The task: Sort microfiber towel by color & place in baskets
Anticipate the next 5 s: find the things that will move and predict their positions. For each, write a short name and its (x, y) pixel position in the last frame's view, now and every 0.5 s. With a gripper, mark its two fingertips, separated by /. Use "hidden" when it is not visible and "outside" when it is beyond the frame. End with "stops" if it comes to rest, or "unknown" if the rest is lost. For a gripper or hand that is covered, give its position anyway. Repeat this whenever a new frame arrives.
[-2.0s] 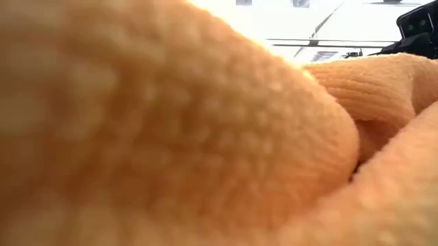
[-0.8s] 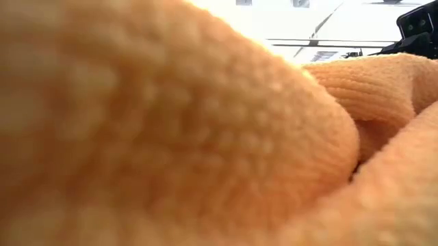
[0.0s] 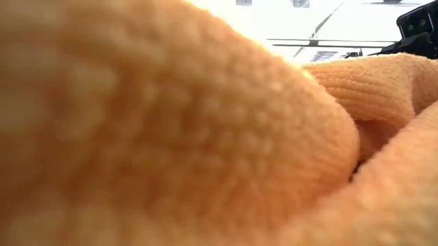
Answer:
robot's right gripper: (364, 62)/(364, 62) (364, 62)/(364, 62) (364, 62)/(364, 62) (364, 62)/(364, 62) (364, 62)/(364, 62) (360, 64)/(360, 64) (346, 39)/(346, 39) (319, 41)/(319, 41) (318, 47)/(318, 47) (292, 54)/(292, 54) (281, 96)/(288, 100)

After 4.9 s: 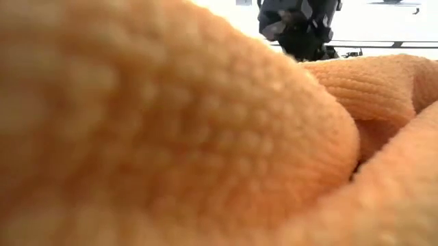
robot's right gripper: (285, 90)/(290, 94) (249, 100)/(259, 108) (262, 118)/(273, 123) (258, 134)/(270, 138) (247, 131)/(249, 132) (246, 45)/(246, 45) outside outside (316, 31)/(316, 31) (319, 88)/(319, 88) (324, 101)/(327, 101)

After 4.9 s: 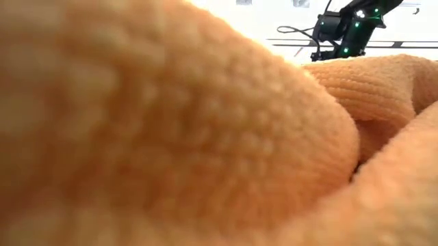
robot's left gripper: (108, 42)/(108, 42) (108, 42)/(108, 42) (108, 42)/(108, 42) (108, 38)/(108, 38) (112, 23)/(112, 23) (158, 17)/(158, 17) (219, 33)/(219, 33) (210, 114)/(212, 113) (196, 148)/(206, 145) (203, 131)/(204, 131) outside
robot's right gripper: (325, 102)/(326, 102) (322, 77)/(329, 79) (312, 38)/(312, 38) (323, 54)/(323, 54) (327, 67)/(327, 67) (332, 65)/(332, 65) (385, 43)/(385, 43) (410, 32)/(410, 32) (422, 30)/(422, 30) (422, 30)/(422, 30) (406, 29)/(406, 29)

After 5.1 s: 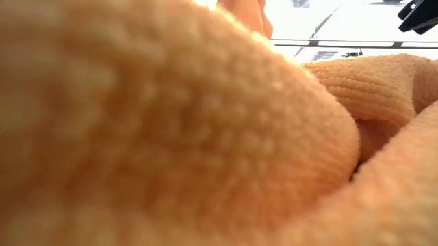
orange microfiber towel: (246, 33) (280, 33) (301, 37) (312, 54) hidden hidden hidden hidden hidden hidden hidden
robot's left gripper: outside outside outside (305, 4)/(305, 4) (319, 57)/(320, 57) (320, 57)/(326, 51) (309, 28)/(311, 25) (293, 25)/(293, 25) (238, 9)/(238, 9) outside (115, 10)/(115, 10)
robot's right gripper: (402, 29)/(402, 29) (385, 32)/(385, 32) (368, 36)/(368, 36) (365, 39)/(365, 39) (366, 39)/(366, 39) (366, 39)/(366, 39) (371, 41)/(371, 41) (379, 44)/(379, 44) (391, 46)/(391, 46) (382, 32)/(382, 32) (328, 17)/(328, 17)

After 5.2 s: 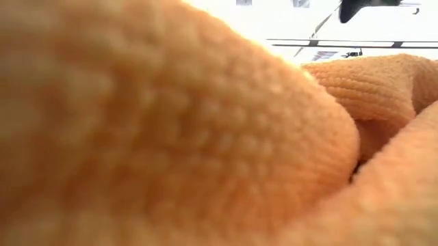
green microfiber towel: hidden hidden hidden hidden hidden hidden (426, 42) (404, 37) (371, 31) (307, 31) (240, 22)
robot's left gripper: (104, 13)/(104, 13) (92, 16)/(92, 16) (94, 12)/(94, 12) (96, 8)/(96, 8) (96, 8)/(96, 8) (98, 3)/(98, 3) outside outside outside outside outside
robot's right gripper: (347, 23)/(347, 23) outside outside outside outside outside outside outside outside outside outside

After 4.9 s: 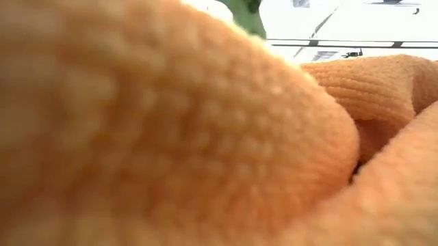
green microfiber towel: (243, 24) (226, 12) hidden hidden hidden hidden hidden hidden hidden hidden hidden
robot's left gripper: outside (117, 3)/(117, 3) (123, 10)/(123, 10) (127, 14)/(127, 14) (127, 17)/(127, 17) (124, 20)/(124, 20) (124, 20)/(124, 20) (122, 13)/(122, 13) (118, 6)/(118, 6) outside outside
robot's right gripper: outside outside (221, 49)/(221, 49) (209, 81)/(209, 81) (211, 95)/(211, 95) (217, 89)/(218, 90) (217, 78)/(225, 85) (238, 56)/(239, 57) (269, 40)/(269, 40) (316, 19)/(316, 19) (351, 30)/(351, 30)

